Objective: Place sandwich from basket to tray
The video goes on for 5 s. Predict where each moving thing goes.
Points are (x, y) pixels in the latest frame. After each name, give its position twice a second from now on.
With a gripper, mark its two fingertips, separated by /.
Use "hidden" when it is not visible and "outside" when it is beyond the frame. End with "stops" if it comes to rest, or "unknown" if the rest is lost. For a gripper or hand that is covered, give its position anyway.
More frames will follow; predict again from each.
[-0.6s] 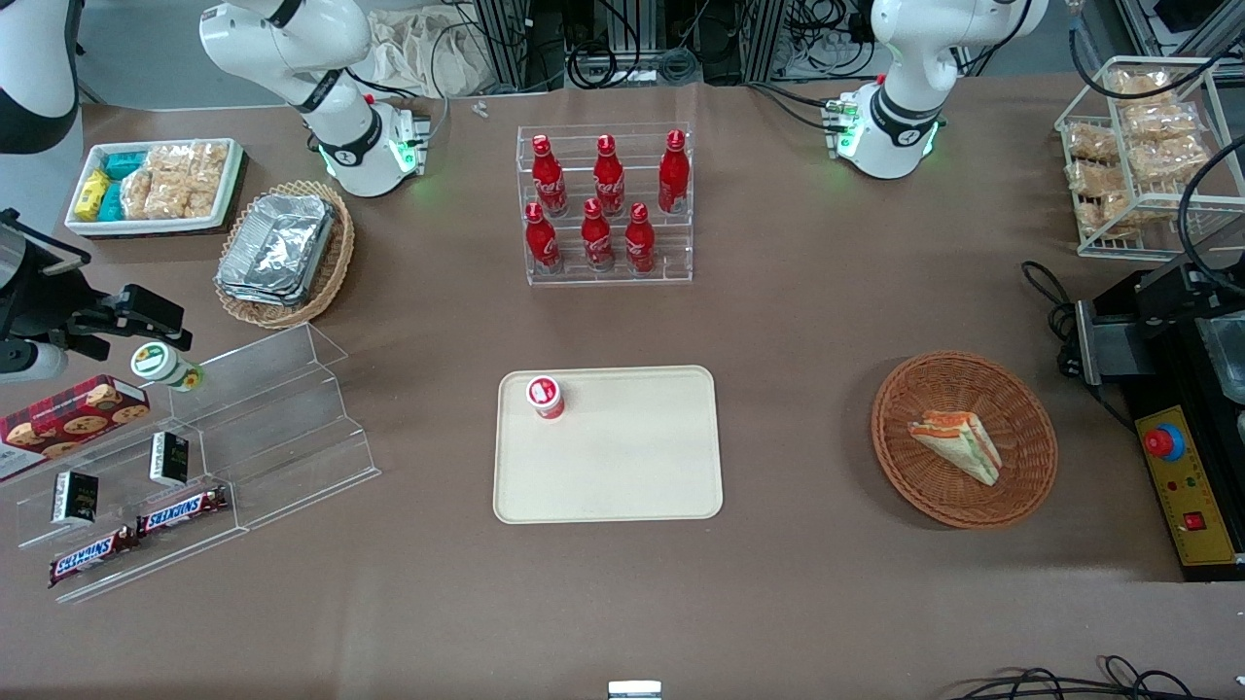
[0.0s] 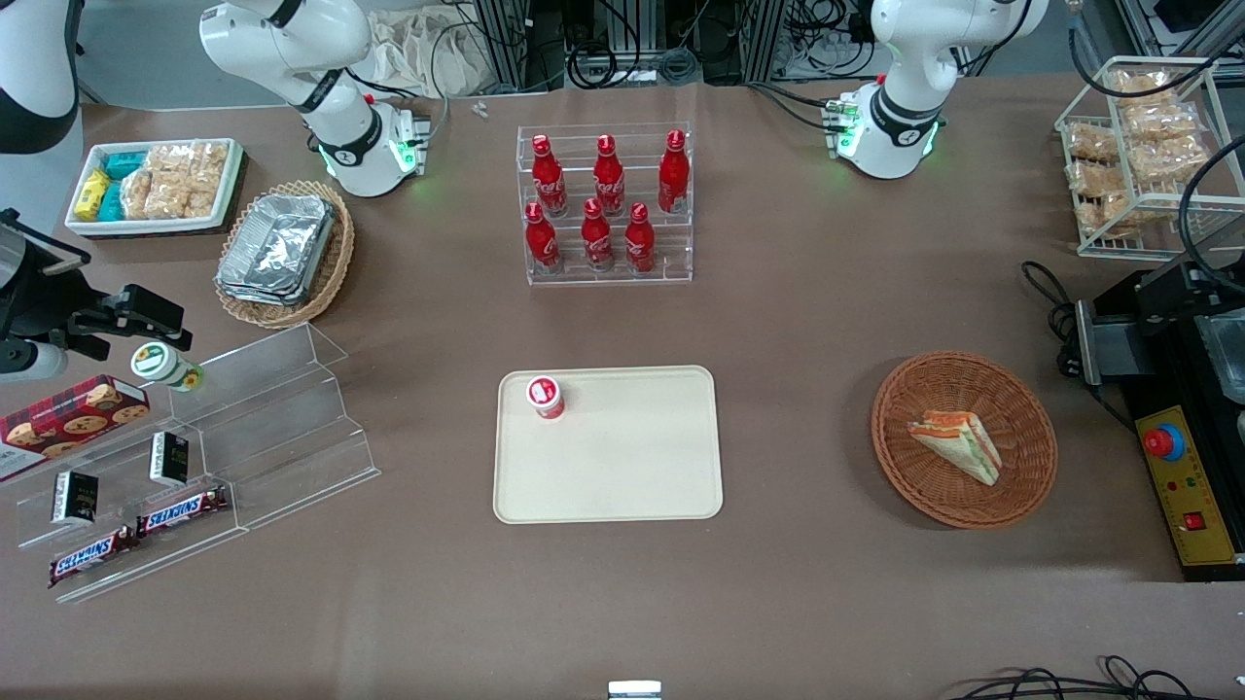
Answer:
wrapped triangular sandwich: (961, 443) (961, 443) (961, 443) (961, 443) (961, 443) (961, 443) (963, 437) (1025, 379) (1029, 338) (887, 329) (792, 369)
gripper: (1141, 331)/(1238, 332) (1081, 362)/(1163, 365) (1023, 397)/(1088, 387) (990, 425)/(1036, 394) (973, 458)/(1002, 417) (955, 462)/(981, 422) (966, 447)/(980, 427) (1036, 388)/(1042, 380) (1042, 337)/(1051, 331) (880, 298)/(891, 297) (723, 360)/(733, 361)

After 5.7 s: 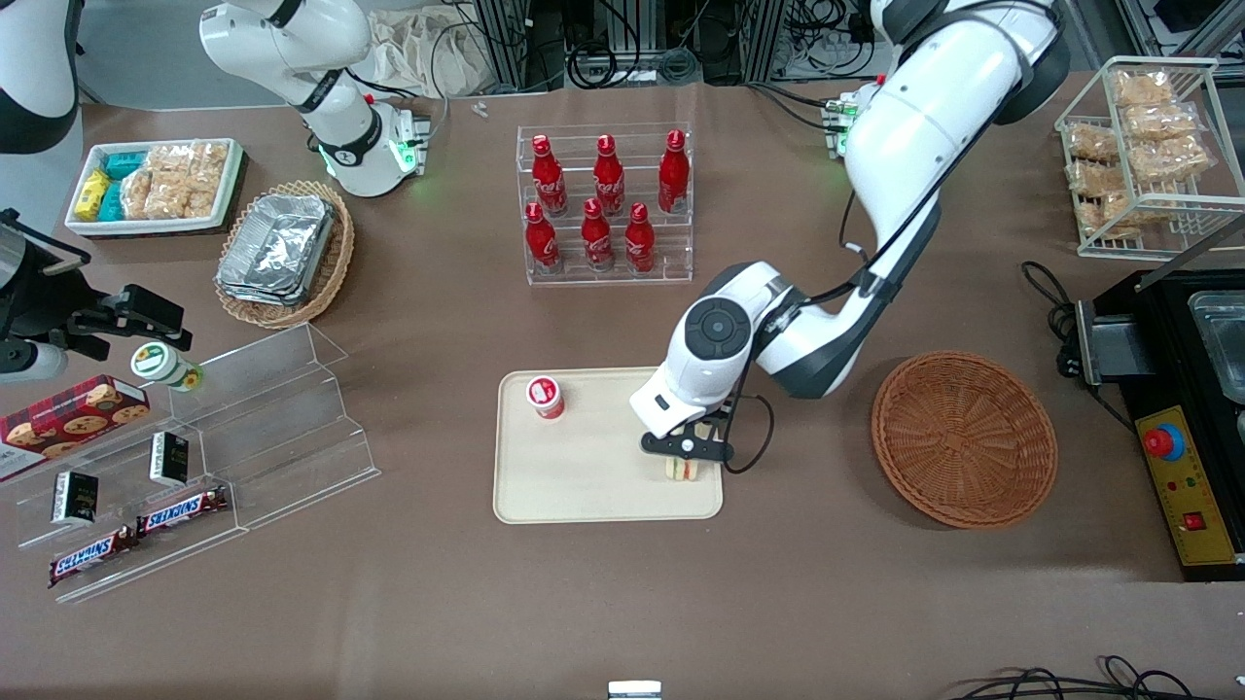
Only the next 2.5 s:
gripper: (676, 423)/(684, 424) (668, 429)/(688, 431) (708, 403)/(770, 405) (841, 358)/(916, 367) (963, 324)/(1049, 326) (1018, 325)/(1104, 321)

